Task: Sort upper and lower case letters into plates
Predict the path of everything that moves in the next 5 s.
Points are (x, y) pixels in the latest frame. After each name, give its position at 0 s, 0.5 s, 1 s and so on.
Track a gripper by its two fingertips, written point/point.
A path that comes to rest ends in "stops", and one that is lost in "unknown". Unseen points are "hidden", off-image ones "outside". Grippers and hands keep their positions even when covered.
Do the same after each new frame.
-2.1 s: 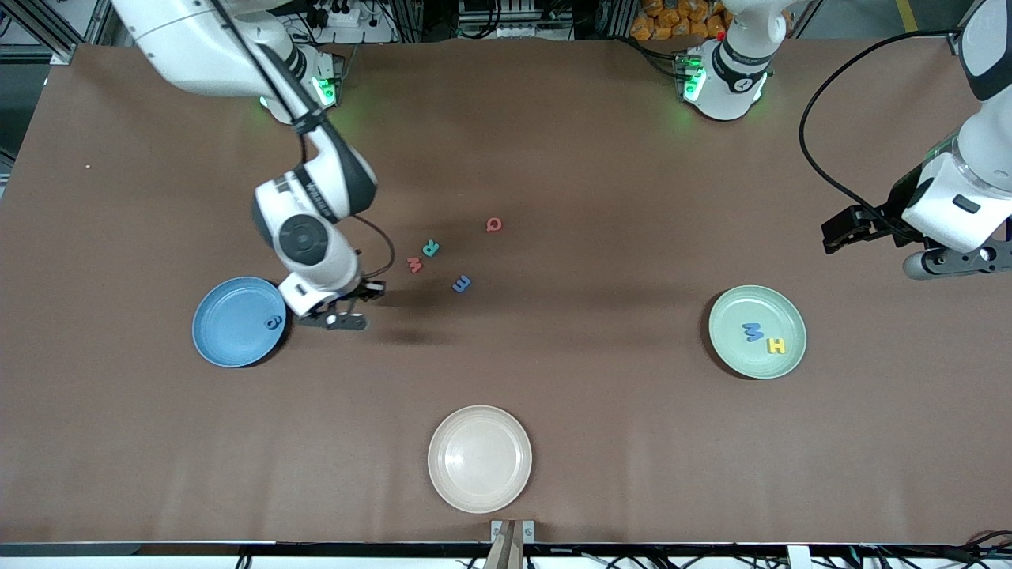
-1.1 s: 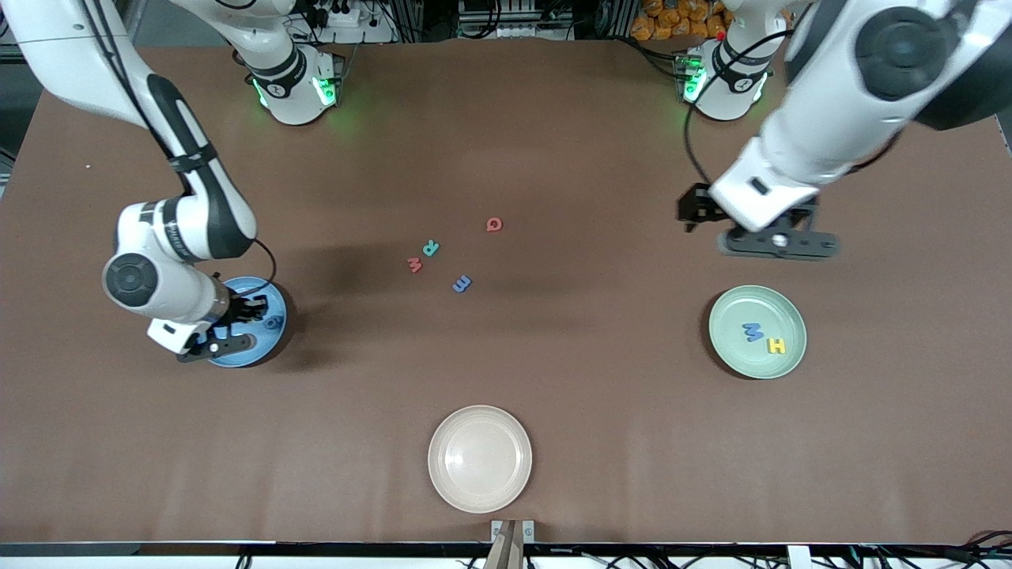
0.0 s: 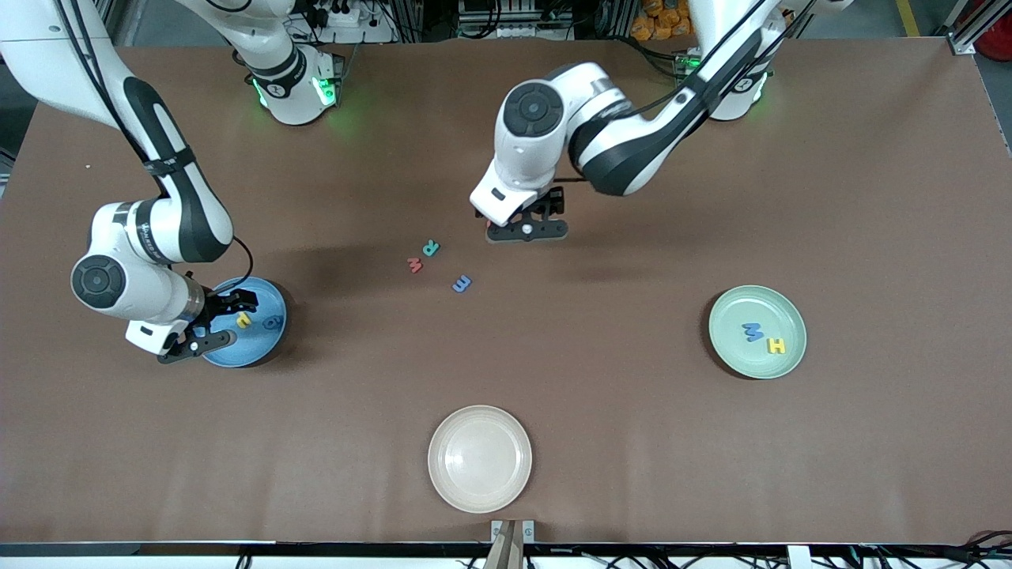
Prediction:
robot's left gripper: (492, 221)/(539, 218) (484, 231)/(529, 228) (481, 232)/(523, 231) (476, 226)/(515, 225) (470, 225)/(509, 223) (477, 227)/(515, 225) (478, 224)/(512, 221) (481, 226)/(507, 224) (488, 227)/(502, 226) (509, 268)/(524, 265) (634, 327)/(652, 323)
robot's right gripper: (209, 322)/(251, 308) (209, 323)/(251, 309) (209, 323)/(251, 309) (209, 323)/(251, 309) (209, 323)/(251, 309) (209, 323)/(251, 309) (209, 323)/(251, 309) (211, 324)/(253, 309) (199, 332)/(243, 317) (212, 341)/(258, 325) (219, 342)/(264, 326)

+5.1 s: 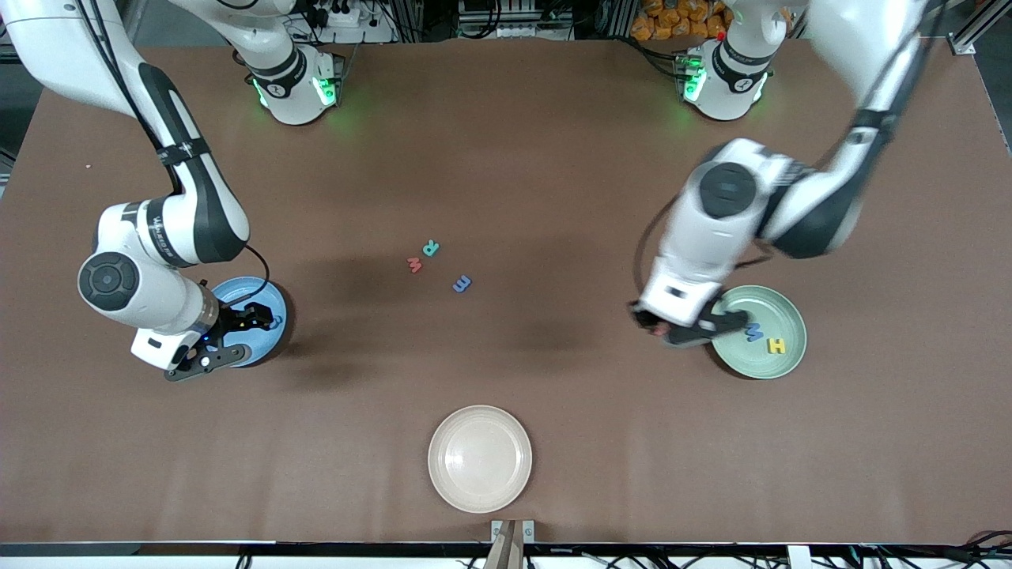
red uppercase letter Q: (659, 330) (804, 336) (862, 322) (857, 325) (803, 330) (772, 326) (755, 322) hidden (756, 322) stops
robot's left gripper: (653, 330)/(671, 326) (801, 336)/(822, 333) (875, 324)/(895, 323) (857, 327)/(874, 327) (793, 335)/(811, 334) (761, 326)/(777, 325) (753, 331)/(797, 328) (724, 316)/(775, 312) (702, 300)/(757, 298) (718, 282)/(779, 276) (781, 263)/(845, 250)
robot's right gripper: (219, 342)/(264, 327) (219, 344)/(265, 329) (245, 345)/(291, 333) (314, 334)/(359, 332) (390, 309)/(430, 322) (443, 287)/(477, 308) (443, 275)/(472, 299) (443, 270)/(472, 296) (444, 269)/(473, 293) (444, 268)/(473, 293) (455, 280)/(467, 290)

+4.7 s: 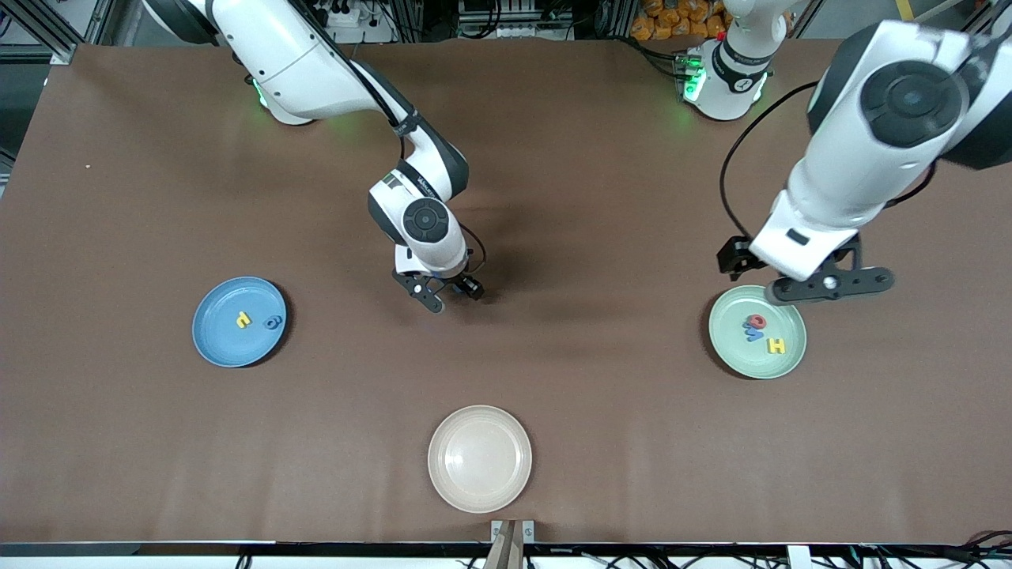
robot's left gripper: (735, 276)/(798, 268) (804, 263)/(867, 246) (829, 251)/(892, 233) (867, 233)/(933, 220) (881, 217)/(950, 208) (812, 215)/(879, 213) (603, 210)/(662, 213) (481, 216)/(532, 219) (437, 229)/(481, 234) (422, 229)/(462, 244) (421, 228)/(455, 248)
robot's right gripper: (445, 270)/(471, 292) (457, 282)/(466, 289) (445, 294)/(454, 301) (389, 319)/(399, 325) (321, 323)/(332, 327) (252, 324)/(264, 325) (204, 321)/(222, 320) (188, 322)/(229, 318) (192, 327)/(233, 323) stops

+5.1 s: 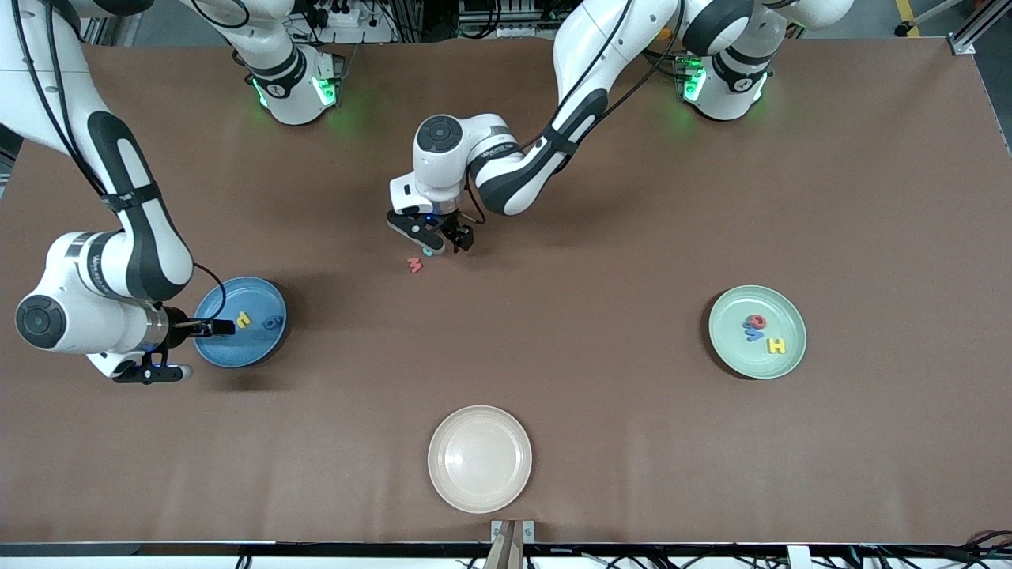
robot's left gripper: (421, 229)/(455, 248) (418, 232)/(449, 253) (417, 229)/(443, 248) (420, 231)/(442, 248) (424, 234)/(443, 251) (424, 236)/(443, 252) (419, 238)/(437, 254) (420, 239)/(436, 254) (423, 244)/(431, 252) (432, 246)/(441, 253) (520, 249)/(533, 254)
robot's right gripper: (190, 331)/(231, 329) (192, 328)/(233, 327) (195, 327)/(235, 326) (186, 328)/(228, 327) (185, 329)/(226, 328) (196, 335)/(238, 332) (200, 341)/(243, 338) (203, 344)/(245, 340) (210, 347)/(252, 342) (210, 348)/(253, 342) (234, 355)/(277, 346)

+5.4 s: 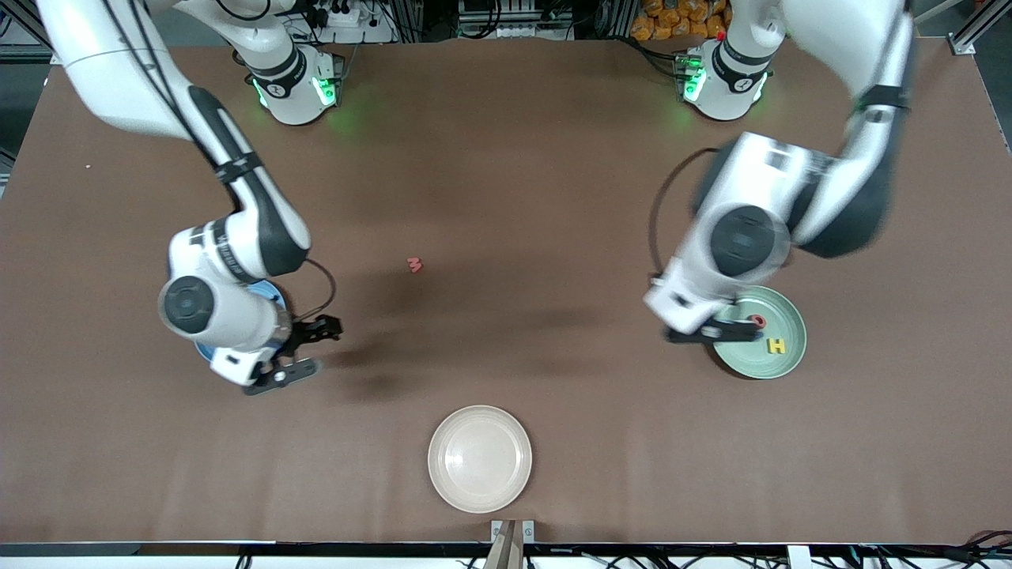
red lowercase letter w: (414, 264) hidden hidden hidden hidden hidden hidden (236, 324) (245, 336) stops
robot's left gripper: (678, 290)/(694, 289) (774, 306)/(788, 302) (762, 312)/(775, 309) (781, 328)/(825, 316) (824, 284)/(886, 267) (859, 242)/(930, 224) (874, 237)/(942, 222) (879, 227)/(949, 218) (878, 219)/(947, 210) (876, 208)/(946, 199) (875, 208)/(944, 200)
robot's right gripper: (291, 351)/(334, 336) (377, 316)/(415, 295) (398, 267)/(433, 247) (394, 267)/(429, 250) (395, 269)/(430, 252) (406, 267)/(417, 262) (385, 278)/(397, 274) (258, 316)/(271, 313) (217, 329)/(245, 323) (196, 307)/(245, 300) (161, 278)/(218, 272)

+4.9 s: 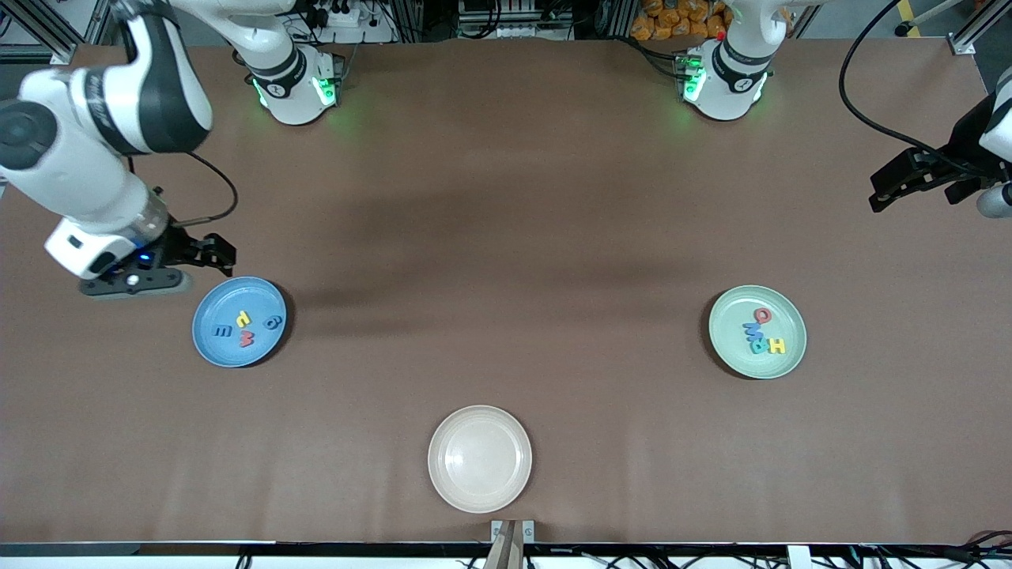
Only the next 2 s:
robot's right gripper: (173, 279)/(228, 273) (118, 251)/(184, 244) (47, 233)/(121, 225) (25, 230)/(98, 227) (25, 228)/(97, 229)

